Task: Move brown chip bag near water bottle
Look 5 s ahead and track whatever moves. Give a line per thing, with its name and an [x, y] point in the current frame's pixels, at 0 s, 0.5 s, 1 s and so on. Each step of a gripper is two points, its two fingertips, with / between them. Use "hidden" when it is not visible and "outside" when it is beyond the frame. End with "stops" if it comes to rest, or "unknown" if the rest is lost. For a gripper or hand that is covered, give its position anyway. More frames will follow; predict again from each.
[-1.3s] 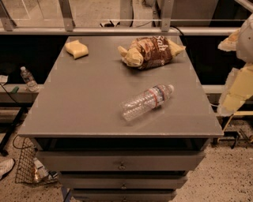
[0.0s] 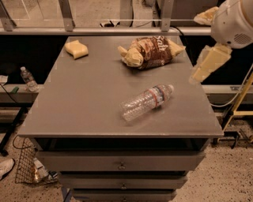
brown chip bag: [150, 52] [150, 52] [150, 52] [150, 52] [150, 52] [150, 52] [150, 51] [150, 49] [154, 51] [157, 55] [159, 60]
robot gripper with yellow fingers: [193, 82]/[195, 20] [171, 75]/[174, 23] [150, 69]/[154, 25] [135, 65]/[139, 30] [133, 71]/[137, 39] [136, 72]/[139, 44] [139, 67]/[141, 49] [142, 60]/[143, 53] [149, 59]/[150, 53] [155, 61]/[156, 55] [158, 67]/[158, 61]

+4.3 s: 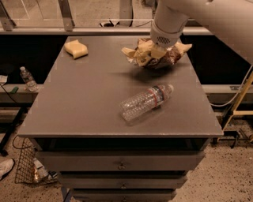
brown chip bag: [156, 53] [158, 58] [160, 63] [161, 67] [161, 69] [159, 70] [156, 70] [154, 70] [154, 70] [153, 71] [153, 73]
robot gripper with yellow fingers: [155, 59]/[155, 54] [157, 65]/[158, 59] [159, 71]/[160, 65] [161, 76]/[162, 69] [161, 78]/[162, 71] [158, 80]/[159, 72] [154, 79]/[155, 72] [151, 79]/[152, 72] [150, 79]/[151, 72] [149, 85]/[151, 68] [148, 95]/[152, 61]

